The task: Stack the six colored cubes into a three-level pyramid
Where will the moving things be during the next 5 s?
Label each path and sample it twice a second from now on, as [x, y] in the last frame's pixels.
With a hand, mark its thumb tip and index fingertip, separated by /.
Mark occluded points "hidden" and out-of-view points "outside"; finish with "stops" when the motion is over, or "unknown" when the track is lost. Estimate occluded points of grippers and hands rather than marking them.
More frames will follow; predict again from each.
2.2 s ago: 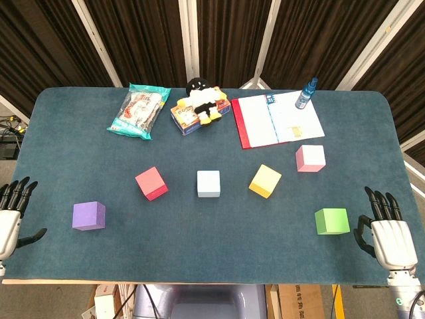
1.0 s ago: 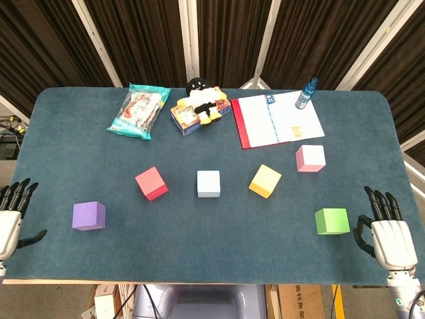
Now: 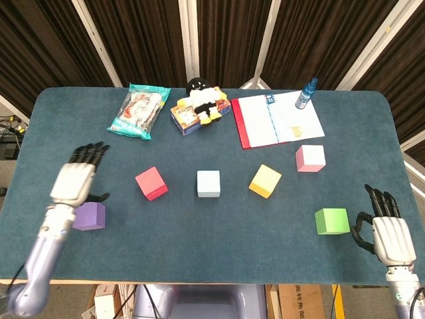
red cube: [151, 183] [151, 183] [151, 183] [150, 182] [145, 179] [144, 180] [144, 181] [145, 181] [151, 182] [167, 178] [180, 181]
left robot hand: [110, 194]/[110, 146] [146, 198]/[152, 153] [156, 198]/[162, 155] [154, 193]/[158, 151] [144, 189]/[147, 148] [142, 194]/[149, 153] [144, 195]/[151, 154] [146, 193]/[152, 153] [152, 192]/[157, 151] [169, 189]/[173, 147] [183, 191]/[187, 150]

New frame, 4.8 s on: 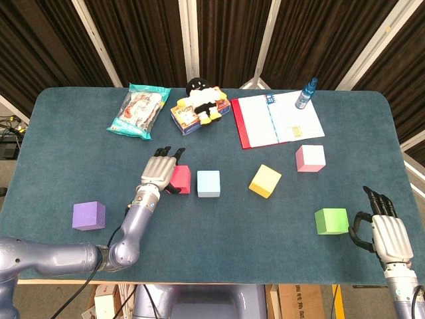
red cube: [179, 179] [183, 183] [185, 183] stops
left robot hand: [181, 189]/[185, 148] [185, 193]/[189, 152] [189, 193]/[193, 153] [191, 193]/[195, 153] [191, 194]/[196, 153] [191, 194]/[197, 155] [189, 196]/[195, 155] [183, 195]/[189, 152] [146, 189]/[149, 140] [103, 194]/[95, 142] [91, 192]/[80, 140]
right robot hand: [349, 227]/[363, 187] [349, 227]/[363, 187] [349, 227]/[363, 187] [349, 227]/[363, 187] [349, 227]/[363, 187] [349, 227]/[363, 187] [349, 227]/[363, 187] [350, 227]/[364, 187] [351, 227]/[365, 187] [338, 221]/[350, 181] [307, 210]/[312, 172]

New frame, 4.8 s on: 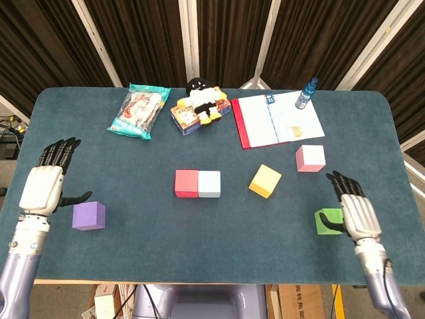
yellow cube: [265, 181] [265, 181] [265, 181] [265, 179] [270, 177] [271, 179] [270, 181] [270, 181] [270, 181] [270, 181] [277, 179]
right robot hand: [320, 213]/[326, 174] [288, 205]/[292, 168] [274, 201]/[276, 162] [269, 192]/[274, 157] [278, 188]/[282, 154] [286, 188]/[288, 153] [286, 194]/[285, 158] [275, 203]/[276, 166] [262, 198]/[263, 161] [266, 190]/[270, 156] [279, 189]/[284, 156]

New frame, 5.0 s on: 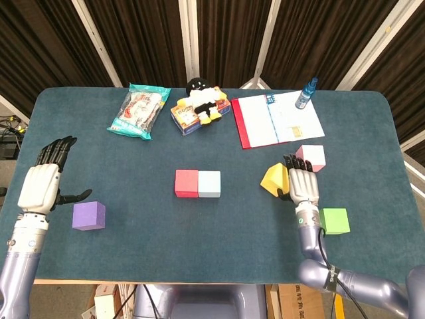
yellow cube: [277, 179] [274, 179] [277, 179] [277, 179] [277, 179] [273, 180] [265, 184] [252, 187] [245, 187] [241, 185] [237, 185]
right robot hand: [279, 189]/[284, 156] [281, 197]/[286, 161] [278, 193]/[282, 158] [283, 187]/[280, 152] [280, 188]/[277, 154] [275, 190]/[272, 155] [266, 195]/[263, 159] [253, 197]/[251, 161] [244, 197]/[244, 161] [240, 195]/[238, 159] [236, 195]/[234, 159]

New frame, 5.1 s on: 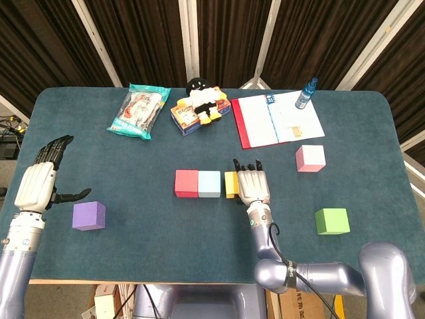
robot's right hand: [240, 182] [236, 180] [234, 181] [234, 181] [233, 181] [234, 180] [234, 180] [234, 180] [233, 181] [232, 180] [230, 176]

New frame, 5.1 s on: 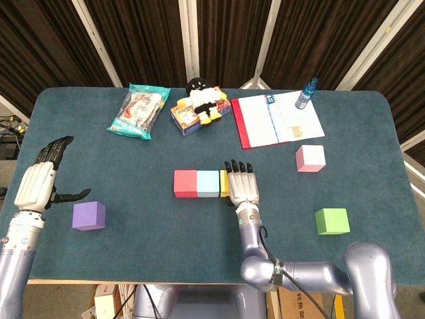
right robot hand: [227, 197]/[225, 161] [232, 203]/[228, 165] [245, 206]/[244, 169] [252, 213]/[252, 178] [246, 218]/[246, 183] [244, 219]/[244, 182] [244, 219]/[244, 183] [245, 217]/[246, 182] [244, 219]/[244, 184] [241, 221]/[241, 186] [246, 216]/[246, 180]

